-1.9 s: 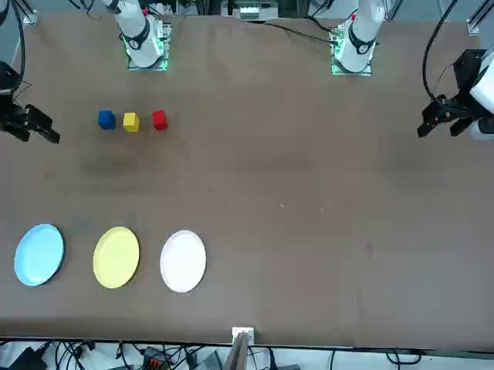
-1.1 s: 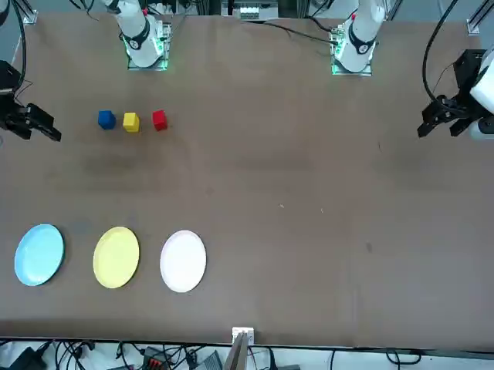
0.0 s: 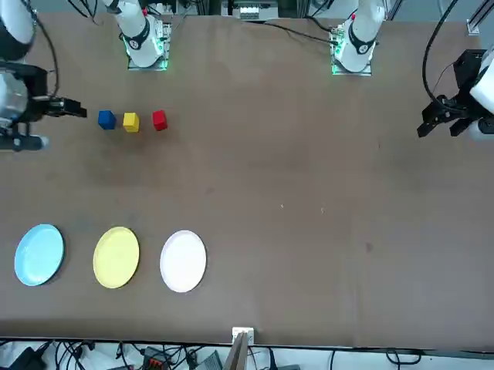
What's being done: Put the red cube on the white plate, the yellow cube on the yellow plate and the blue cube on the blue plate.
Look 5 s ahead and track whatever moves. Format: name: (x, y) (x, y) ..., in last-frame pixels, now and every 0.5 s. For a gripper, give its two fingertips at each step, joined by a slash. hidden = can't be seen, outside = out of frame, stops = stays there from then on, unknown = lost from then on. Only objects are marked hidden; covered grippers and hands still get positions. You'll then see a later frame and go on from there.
red cube: (160, 120) (160, 120) (160, 120) (160, 121) (161, 121) (161, 121) (161, 121) (161, 121) (151, 133) (147, 163) (156, 206)
left gripper: (86, 116)/(68, 114) (123, 116)/(113, 114) (144, 106)/(137, 102) (154, 110)/(145, 107) (165, 114)/(153, 112) (170, 117)/(157, 114) (170, 117)/(157, 115) (170, 117)/(156, 115) (161, 128)/(147, 126) (158, 157)/(144, 155) (167, 199)/(152, 197)

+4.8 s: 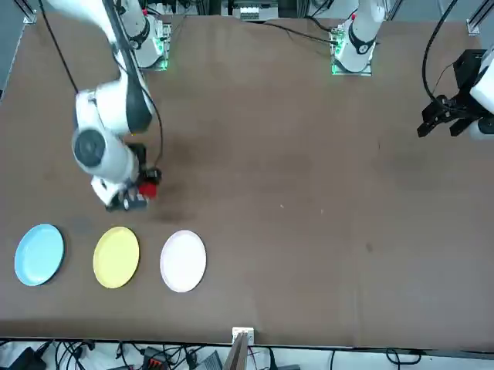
red cube: (147, 188) (164, 224) (177, 251) (179, 251) stops
left gripper: (159, 181)/(144, 180) (175, 217)/(160, 215) (187, 244)/(173, 242) (190, 244)/(175, 243) (191, 245)/(176, 243) (193, 247)/(177, 243) (168, 222)/(159, 217) (127, 177)/(123, 172) (121, 145)/(117, 140) (125, 126)/(123, 121) (131, 124)/(128, 119)

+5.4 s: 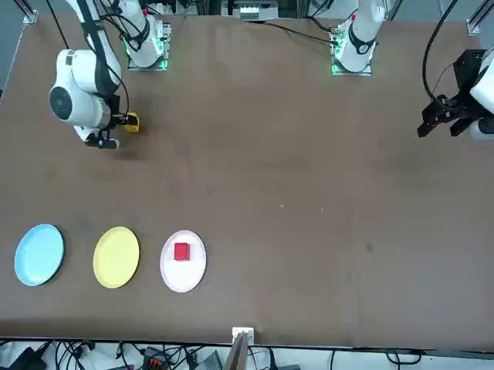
yellow cube: (131, 122) (131, 122) (131, 122) (131, 122) (131, 123) (123, 134) (103, 167) (99, 214) (109, 242) (114, 255) (116, 254)
left gripper: (137, 123)/(134, 117) (140, 122)/(137, 115) (141, 122)/(137, 115) (142, 125)/(135, 117) (141, 126)/(134, 118) (134, 135)/(125, 127) (116, 166)/(107, 159) (112, 213)/(104, 207) (120, 241)/(113, 234) (125, 255)/(119, 247) (126, 254)/(122, 247)

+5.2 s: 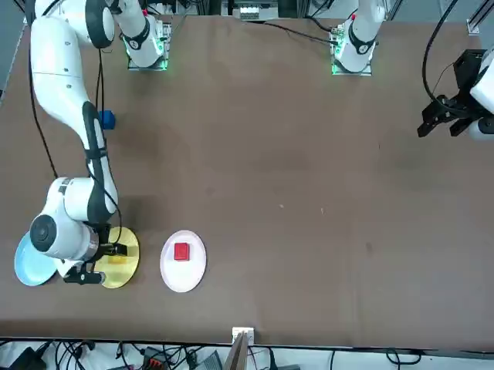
left gripper: (127, 254)/(123, 247) (108, 232)/(106, 226) (93, 191)/(90, 185) (97, 155)/(93, 150) (103, 136)/(99, 130) (105, 124)/(100, 118) (108, 121)/(103, 114) (113, 122)/(107, 114) (116, 124)/(109, 115) (118, 125)/(109, 115) (115, 127)/(106, 118)

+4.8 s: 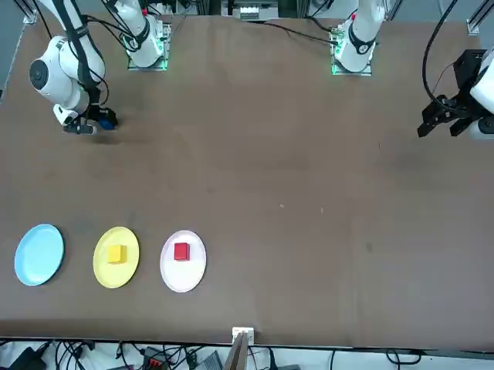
blue cube: (107, 121) (97, 127) (73, 146) (52, 193) (36, 230) (27, 245) (28, 246) (32, 249) (36, 253) stops
left gripper: (117, 125)/(109, 116) (108, 131)/(99, 122) (86, 149)/(76, 140) (67, 195)/(57, 187) (51, 234)/(42, 225) (42, 248)/(34, 240) (42, 249)/(35, 240) (43, 251)/(38, 243) (44, 254)/(41, 246) (41, 236)/(38, 231) (45, 202)/(43, 197)

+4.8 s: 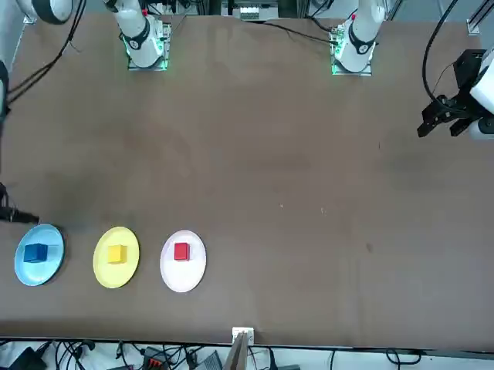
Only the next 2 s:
left gripper: (39, 222)/(36, 217) (51, 182)/(49, 177) (67, 154)/(59, 150) (88, 154)/(60, 153) (94, 143)/(65, 144)

